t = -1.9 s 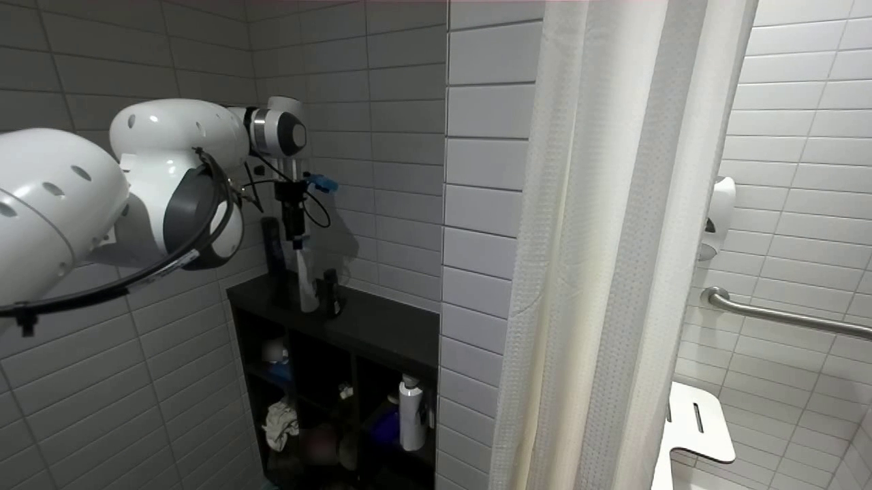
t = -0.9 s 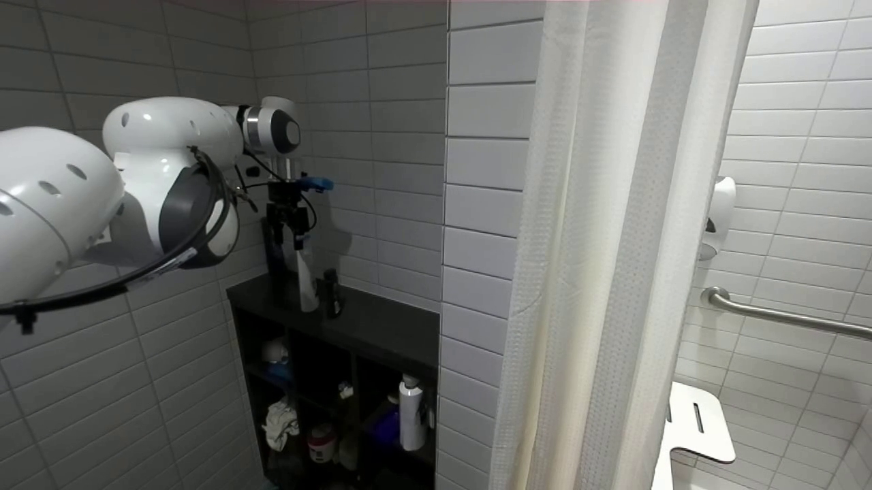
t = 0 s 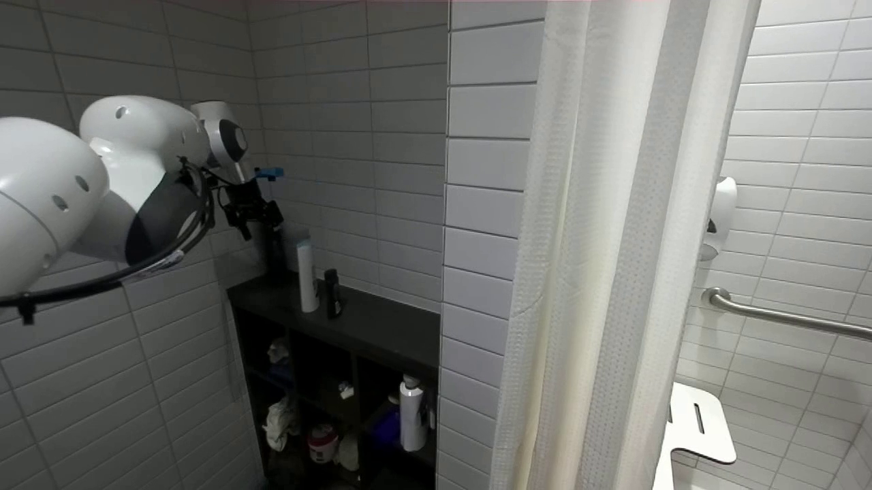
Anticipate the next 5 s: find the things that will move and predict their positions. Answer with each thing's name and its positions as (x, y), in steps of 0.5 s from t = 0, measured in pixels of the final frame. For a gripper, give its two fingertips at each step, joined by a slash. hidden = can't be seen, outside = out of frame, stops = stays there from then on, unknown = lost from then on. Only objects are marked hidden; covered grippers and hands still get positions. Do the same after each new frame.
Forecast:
gripper: (253, 241)/(280, 240) (246, 236)/(275, 233) (249, 237)/(276, 235) (255, 231)/(280, 230) (257, 225)/(280, 223) (268, 237)/(288, 237) (278, 242)/(296, 243) (283, 238)/(303, 239) (300, 233)/(325, 235) (279, 232)/(307, 233) (275, 235)/(304, 237)

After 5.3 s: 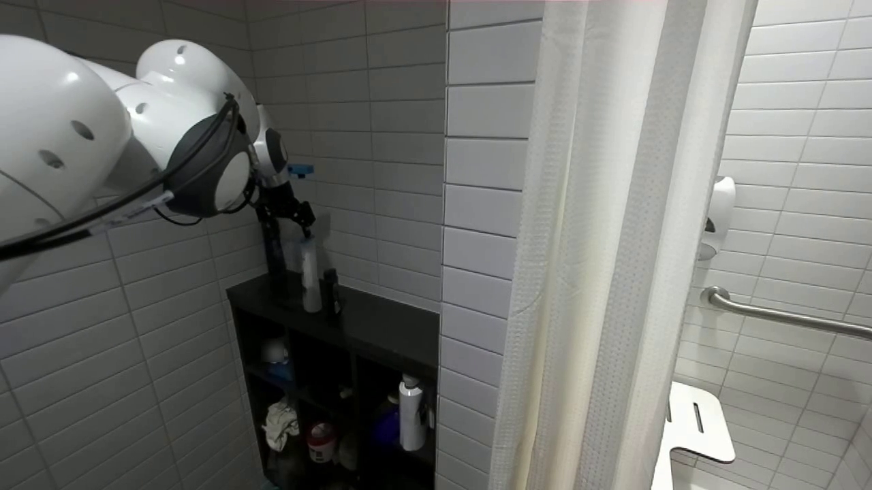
white shampoo bottle with blue cap: (309, 276) (311, 276) (311, 276) (308, 276) (305, 276) (292, 278) (293, 278) (293, 275) (297, 269) (304, 263) (309, 259)
gripper: (280, 235)/(308, 236) (284, 234)/(312, 236) (288, 235)/(315, 236) (288, 237)/(315, 238) (280, 241)/(306, 246) (269, 245)/(293, 254) (273, 247)/(295, 255) (282, 247)/(295, 252) (287, 244)/(297, 248) (294, 238)/(304, 241) (302, 231)/(311, 234)

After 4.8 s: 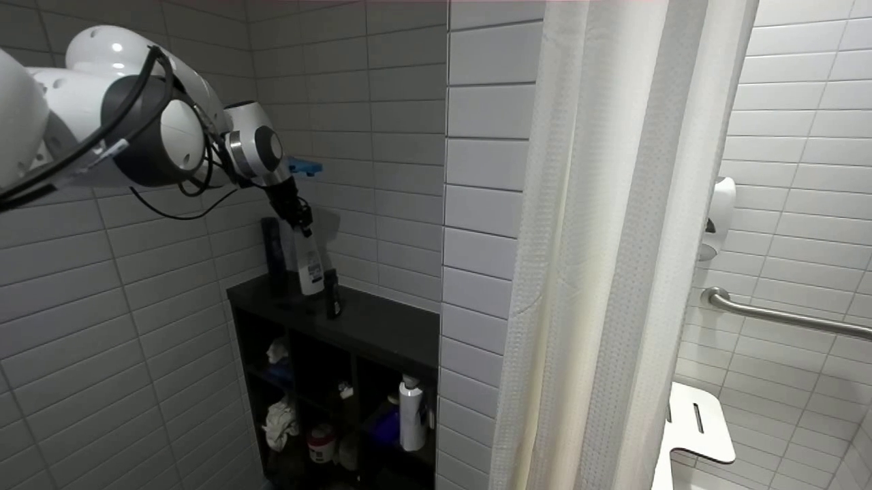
white shampoo bottle with blue cap: (308, 259) (312, 258) (327, 250) (325, 255) (322, 259) (323, 263) (335, 262) (348, 261) (347, 269) (344, 278) (334, 273)
small dark green deodorant stick: (332, 294) (332, 294) (332, 294) (339, 305) (345, 315) (350, 324) stops
gripper: (299, 232)/(309, 235) (304, 232)/(313, 235) (315, 219)/(323, 221) (317, 205)/(325, 207) (316, 216)/(322, 218) (315, 229)/(320, 232) (328, 225)/(334, 228) (342, 222)/(348, 225) (343, 245)/(350, 250) (341, 256)/(347, 262) (333, 236)/(342, 241)

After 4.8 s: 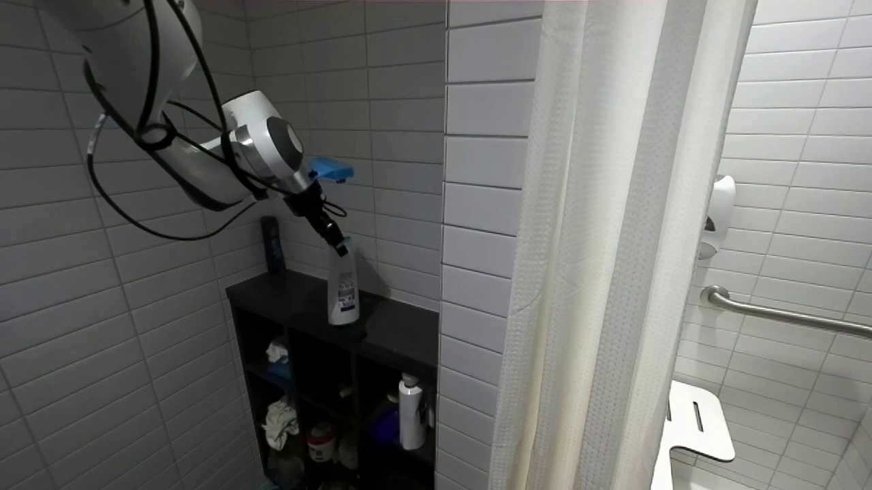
white shampoo bottle with blue cap: (342, 283) (322, 259) (303, 255) (285, 270) (285, 274) (293, 263) (300, 263) (297, 271) (292, 280) (296, 280) (300, 279)
gripper: (338, 249)/(345, 255) (316, 218)/(327, 220) (292, 221)/(307, 220) (262, 247)/(278, 244) (269, 253)/(284, 247) (271, 242)/(285, 234) (278, 242)/(292, 234) (277, 259)/(292, 252) (274, 258)/(288, 252) (275, 255)/(294, 246) (273, 245)/(304, 231)

